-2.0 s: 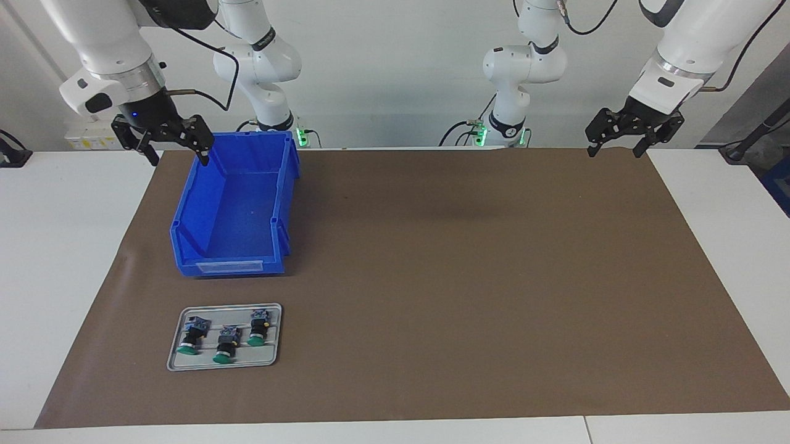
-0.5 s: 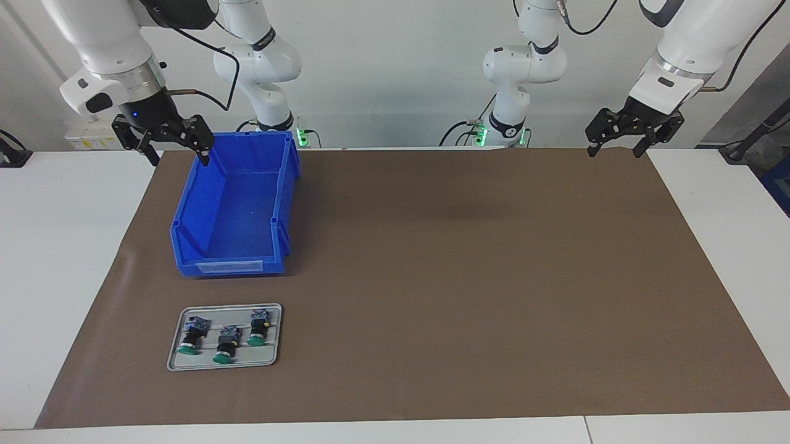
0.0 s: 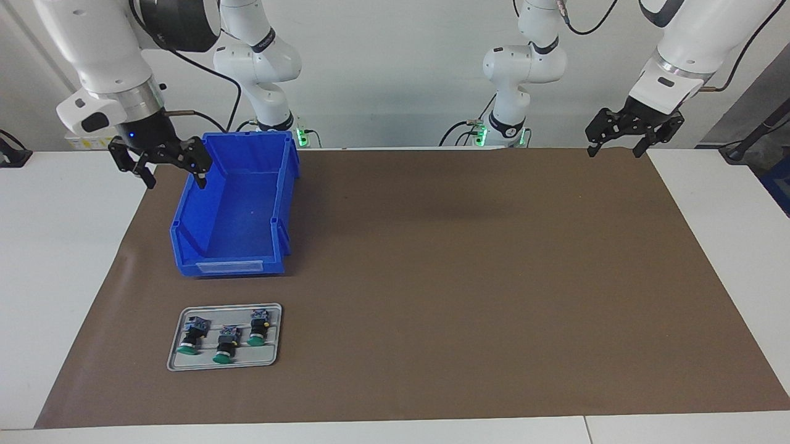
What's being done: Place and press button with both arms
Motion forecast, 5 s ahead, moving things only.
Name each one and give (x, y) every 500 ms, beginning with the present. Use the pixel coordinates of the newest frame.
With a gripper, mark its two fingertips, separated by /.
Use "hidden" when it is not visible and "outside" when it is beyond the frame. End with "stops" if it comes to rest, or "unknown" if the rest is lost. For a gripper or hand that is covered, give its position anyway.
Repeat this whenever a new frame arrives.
green-capped push button: (227, 344) (227, 344) (227, 344) (227, 344) (227, 344) (227, 344) (225, 344) (221, 344) (209, 333) (256, 308) (335, 278)
robot's right gripper: (154, 184)/(202, 184) (163, 276)/(209, 276) (193, 334)/(233, 336) (200, 345)/(238, 348) (211, 345)/(242, 347) (210, 345)/(241, 347) (206, 343)/(235, 344) (213, 342)/(234, 342) (209, 329)/(226, 331) (243, 303)/(254, 314) (335, 278)/(340, 291)

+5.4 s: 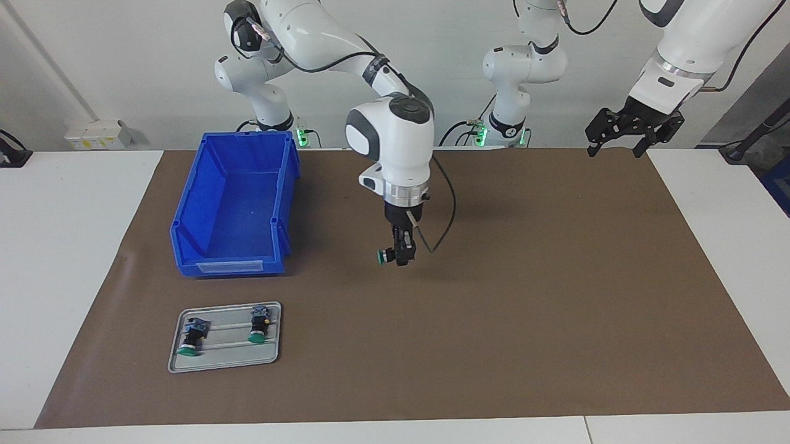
green-capped push button: (393, 255) (408, 256) (424, 256) (432, 257) stops
robot's left gripper: (594, 153)/(637, 152) (594, 153)/(637, 152) (594, 153)/(637, 152) (589, 152)/(632, 153) (583, 151)/(622, 162) (544, 159)/(570, 181) (496, 179)/(510, 206) (450, 214)/(459, 239) (425, 240)/(434, 264) (416, 244)/(424, 267) (420, 253)/(424, 264)
robot's right gripper: (398, 252)/(401, 264) (436, 251)/(438, 261) (436, 252)/(438, 263) (429, 246)/(438, 268) (372, 238)/(386, 263) (280, 222)/(303, 245) (196, 197)/(234, 212) (165, 147)/(211, 154) stops

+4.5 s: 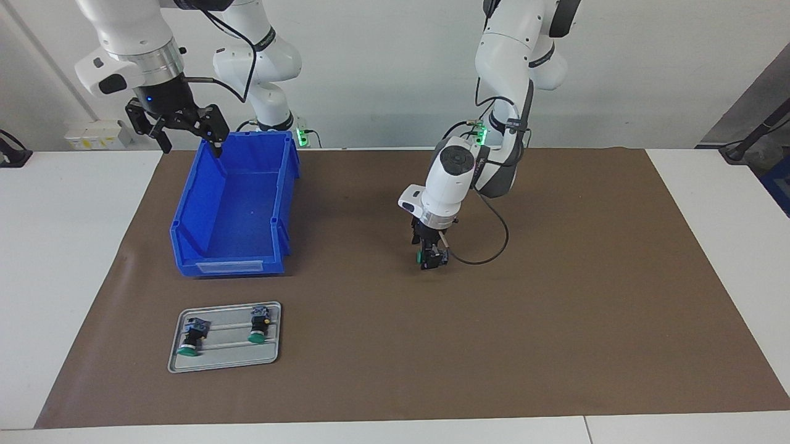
green-capped push button: (432, 257) (435, 259) (448, 260) (461, 260) (460, 255) (454, 247) (447, 241) stops
robot's left gripper: (416, 243)/(424, 267) (420, 252)/(424, 264) (429, 256)/(435, 267) (448, 256)/(456, 269) (446, 249)/(454, 261) (439, 239)/(447, 252) (439, 232)/(446, 244) (439, 230)/(446, 243) (449, 229)/(458, 244) (467, 227)/(476, 242) (482, 218)/(492, 233)

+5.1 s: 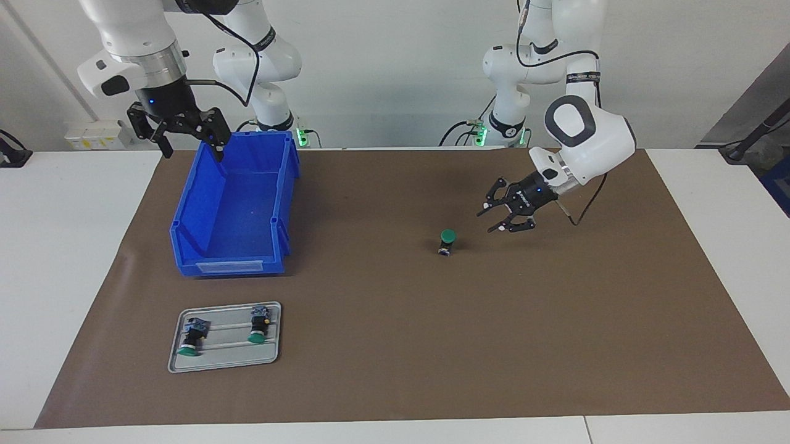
robot's left gripper: (481, 216)/(491, 230) (474, 223)/(475, 223) (463, 228)/(464, 228) (450, 233)/(450, 233) (449, 234)/(450, 235) (450, 232)/(451, 232) (483, 223)/(492, 228) (524, 211)/(558, 221) (576, 197)/(617, 203) (602, 158)/(647, 161) (597, 155)/(639, 155)

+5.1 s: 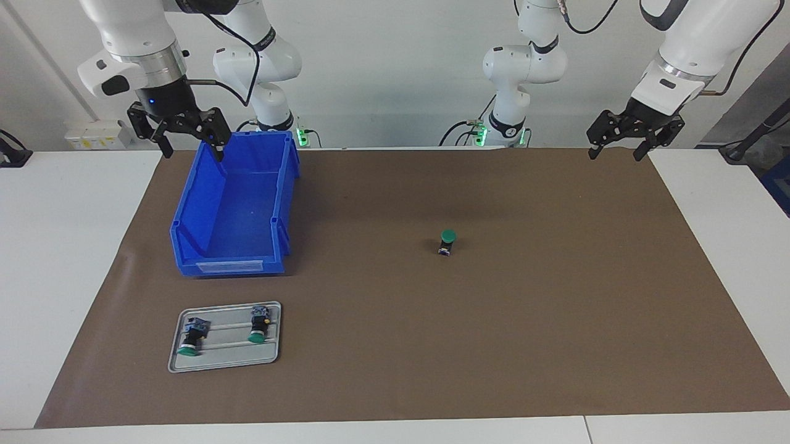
robot's right gripper: (171, 154)/(218, 158) (171, 154)/(218, 158) (171, 154)/(218, 158) (170, 148)/(218, 148) (172, 146)/(221, 146) (256, 167)/(302, 167) (390, 213)/(426, 219) (428, 234)/(461, 243) (431, 243)/(463, 251) stops

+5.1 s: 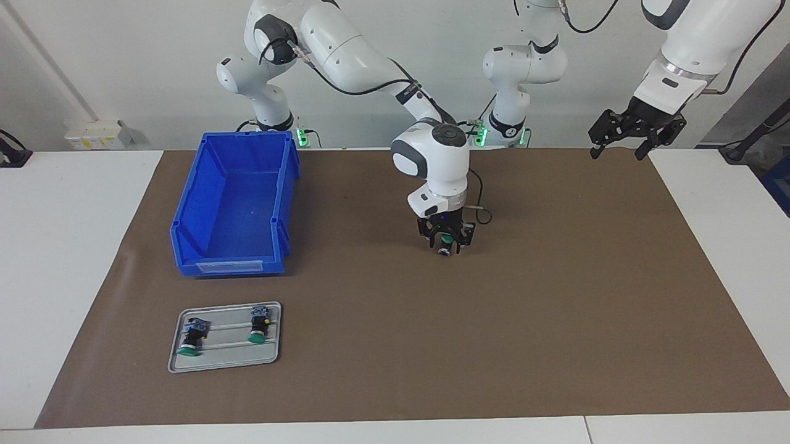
green-capped push button: (447, 242) (444, 243) (418, 247) (326, 229) (235, 211) (236, 215) (240, 222) stops
robot's right gripper: (434, 246)/(458, 252) (440, 249)/(452, 251) (412, 251)/(425, 254) (286, 223)/(301, 225) (214, 211)/(229, 211) (234, 220)/(246, 219) (236, 228)/(250, 227) (205, 215)/(241, 213) (170, 171)/(213, 173) (142, 131)/(189, 136) (149, 144)/(195, 149)

